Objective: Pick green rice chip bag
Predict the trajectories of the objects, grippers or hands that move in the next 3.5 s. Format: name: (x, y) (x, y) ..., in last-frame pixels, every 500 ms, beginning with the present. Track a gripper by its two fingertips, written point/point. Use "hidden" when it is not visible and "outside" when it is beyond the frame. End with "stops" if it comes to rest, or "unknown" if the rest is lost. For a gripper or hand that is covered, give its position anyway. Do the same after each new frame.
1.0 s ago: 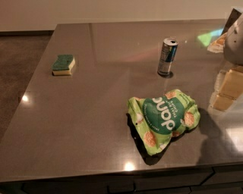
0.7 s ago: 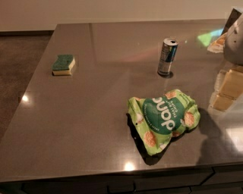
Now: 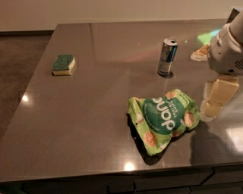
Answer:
green rice chip bag: (162, 118) (162, 118) (162, 118) (162, 119) (161, 121) (160, 124) (156, 113) (150, 96)
robot gripper: (191, 58)/(205, 119) (181, 67)/(200, 128) (171, 76)/(194, 137) (163, 85)/(188, 141) (160, 94)/(177, 136) (157, 102)/(167, 131) (154, 94)/(162, 118) (151, 77)/(159, 102)

